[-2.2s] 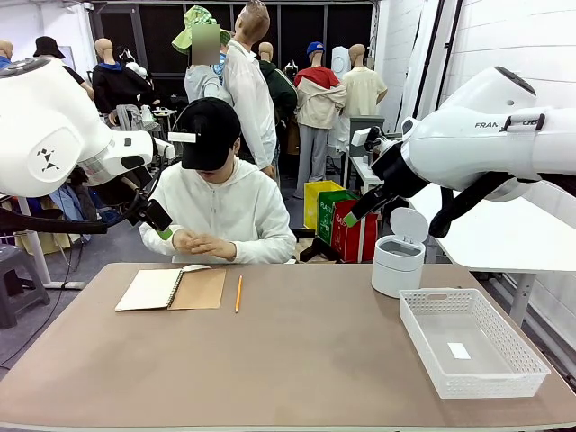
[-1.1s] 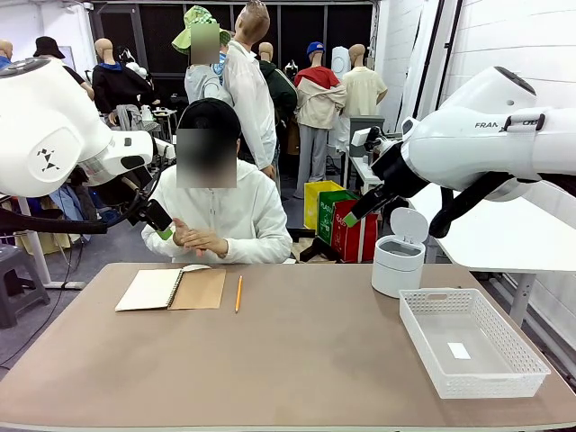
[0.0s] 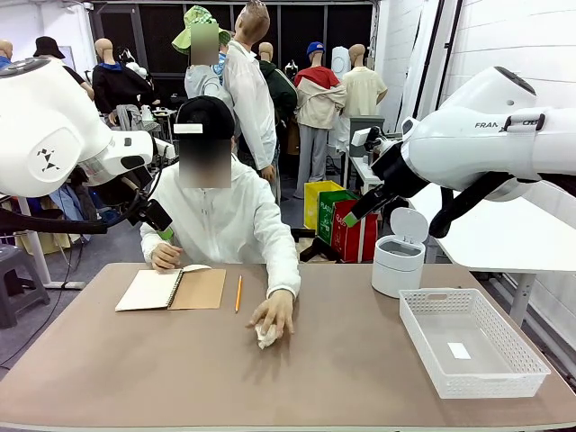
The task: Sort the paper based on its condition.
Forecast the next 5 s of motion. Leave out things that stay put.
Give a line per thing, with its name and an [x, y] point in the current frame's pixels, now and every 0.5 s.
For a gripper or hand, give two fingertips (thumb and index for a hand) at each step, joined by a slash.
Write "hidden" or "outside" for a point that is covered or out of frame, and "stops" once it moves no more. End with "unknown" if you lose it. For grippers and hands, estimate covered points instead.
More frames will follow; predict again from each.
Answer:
crumpled paper ball: [266, 335] [282, 354] stops
orange pencil: [239, 294] [239, 294] [239, 294] [227, 283] [185, 265] [151, 271] [141, 271] [139, 269] [138, 279] [141, 281] [142, 281]
hand on the left: [178, 250]/[179, 257] [179, 245]/[179, 253] [177, 243]/[178, 252] [176, 246]/[175, 255] [171, 255]/[169, 262] [155, 274]/[152, 282] [149, 281]/[148, 289] [155, 281]/[153, 289] [158, 289]/[155, 296] stops
hand on the right: [248, 326]/[262, 334] [240, 274]/[258, 282] [230, 275]/[248, 281] [224, 271]/[234, 275] [199, 258]/[201, 268] [185, 258]/[185, 268] [183, 253]/[180, 263] [180, 258]/[172, 271] [174, 277]/[166, 294] [169, 282]/[164, 301] [168, 282]/[164, 301]
robot's right gripper: [371, 211]/[348, 223] [371, 211]/[348, 223] [371, 211]/[348, 223] [364, 213]/[341, 226] [328, 244]/[310, 264] [316, 267]/[301, 291] [316, 267]/[302, 290] [308, 290]/[295, 315] [297, 319]/[288, 348] [290, 327]/[283, 358] [282, 330]/[276, 359]

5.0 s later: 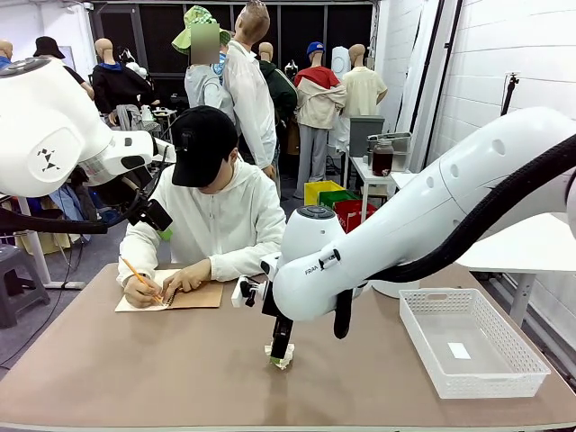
crumpled paper ball: [281, 354] [281, 354] [281, 354] [281, 354] [283, 354] [304, 327] [330, 293] [387, 257] [387, 254] [394, 247] [405, 238]
orange pencil: [142, 281] [142, 280] [142, 279] [142, 279] [139, 280] [139, 280] [139, 280] [131, 275] stops
hand on the left: [160, 291]/[157, 298] [160, 290]/[157, 297] [160, 290]/[157, 297] [160, 290]/[157, 297] [158, 291]/[154, 298] [157, 290]/[153, 298] [156, 290]/[151, 297] [147, 286]/[143, 293] [152, 290]/[149, 298] stops
hand on the right: [168, 282]/[164, 301] [168, 282]/[164, 301] [168, 282]/[164, 301] [168, 282]/[164, 301] [169, 282]/[164, 301] [172, 269]/[167, 283] [175, 253]/[171, 262] [182, 245]/[180, 255] [181, 247]/[179, 257] [191, 254]/[187, 260] [193, 256]/[188, 263]
robot's right gripper: [282, 330]/[276, 359] [286, 335]/[281, 364] [284, 338]/[279, 367] [285, 340]/[280, 368] [281, 346]/[277, 365] [282, 348]/[280, 357] [326, 293]/[323, 300] [381, 256]/[378, 263] [381, 253]/[378, 260] [387, 248]/[383, 255] [402, 235]/[399, 243]

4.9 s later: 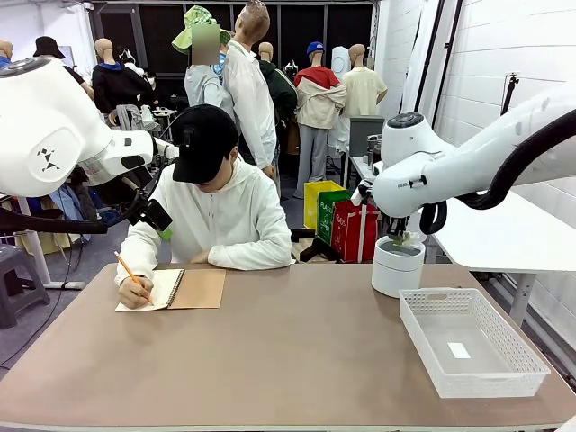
hand on the right: [195, 256]/[191, 262] [182, 258]/[175, 269] [173, 261]/[166, 275] [171, 263]/[165, 281] [170, 265]/[161, 286] stops
robot's right gripper: [401, 236]/[398, 243] [400, 234]/[397, 241] [400, 236]/[396, 243] [402, 238]/[398, 245] [404, 229]/[394, 246] [405, 224]/[392, 245] [405, 224]/[392, 245] [405, 224]/[393, 245] [405, 224]/[393, 245] [382, 217]/[368, 237] [361, 221]/[344, 237]

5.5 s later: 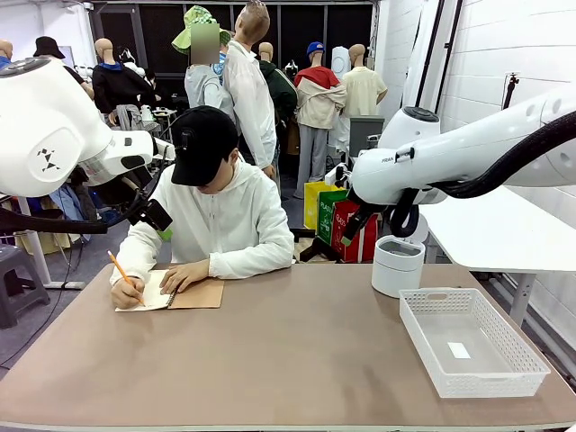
orange pencil: [127, 278] [126, 277] [123, 278] [121, 278] [120, 278] [117, 279] [117, 278] [116, 277] [112, 279] stops
hand on the left: [143, 289]/[140, 297] [142, 289]/[140, 297] [141, 289]/[138, 298] [140, 289]/[137, 298] [138, 289]/[135, 297] [135, 290]/[132, 298] [134, 290]/[131, 298] [133, 289]/[129, 297] [129, 290]/[127, 298] stops
robot's right gripper: [362, 225]/[346, 243] [361, 222]/[344, 239] [357, 212]/[336, 226] [356, 214]/[335, 230] stops

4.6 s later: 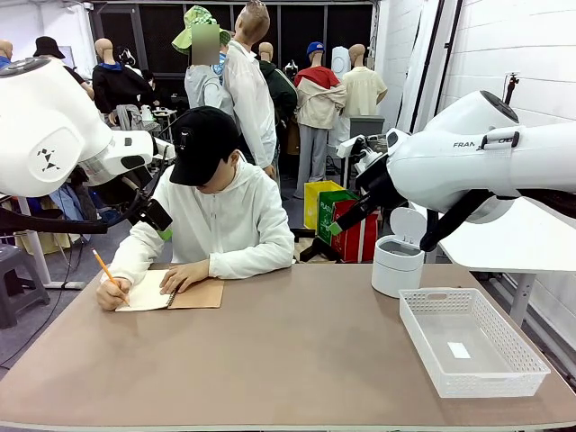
orange pencil: [111, 278] [109, 277] [112, 273] [123, 265] [134, 257] [175, 268] [217, 279] [242, 286] [246, 289] [249, 292] [249, 293]
hand on the left: [129, 290]/[125, 298] [126, 289]/[122, 297] [124, 284]/[119, 289] [122, 272]/[116, 269] [121, 259]/[112, 249] [136, 273]/[128, 271] [152, 286]/[144, 294] [160, 293]/[155, 307] [157, 291]/[156, 306] [154, 289]/[158, 305] [173, 281]/[170, 294]
hand on the right: [170, 268]/[160, 287] [170, 268]/[160, 287] [171, 267]/[160, 287] [172, 262]/[161, 287] [173, 258]/[161, 286] [196, 267]/[192, 287] [220, 275]/[223, 287] [226, 281]/[232, 289] [207, 282]/[205, 295] [187, 284]/[179, 301] [185, 287]/[174, 303]

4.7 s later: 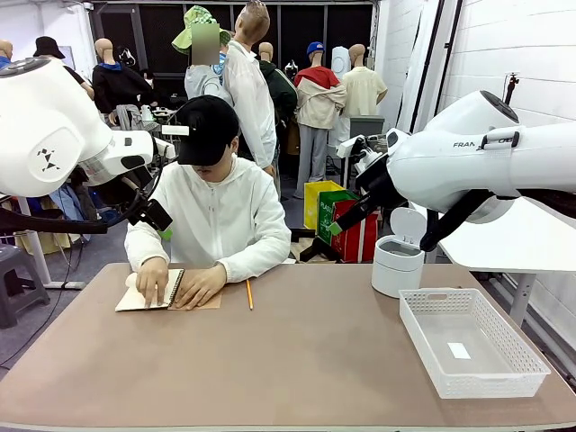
flat cream notebook page: [151, 287] [160, 276] [168, 266] [163, 266] [168, 261] [184, 249] [187, 240] [184, 234] [196, 235] [204, 237] [219, 245]
hand on the left: [158, 288]/[160, 304] [181, 275]/[177, 287] [192, 260]/[192, 271] [181, 262]/[177, 273] [184, 257]/[179, 269] [203, 244]/[201, 256] [199, 237]/[200, 245] [190, 232]/[190, 238] [188, 229]/[184, 237] [175, 234]/[168, 240] [160, 249]/[157, 258]
hand on the right: [184, 285]/[175, 303] [185, 287]/[174, 302] [185, 287]/[174, 302] [185, 287]/[174, 302] [185, 287]/[174, 302] [185, 287]/[174, 302] [185, 287]/[174, 302] [191, 261]/[184, 277] [208, 246]/[212, 253] [221, 245]/[228, 251] [245, 247]/[249, 254]

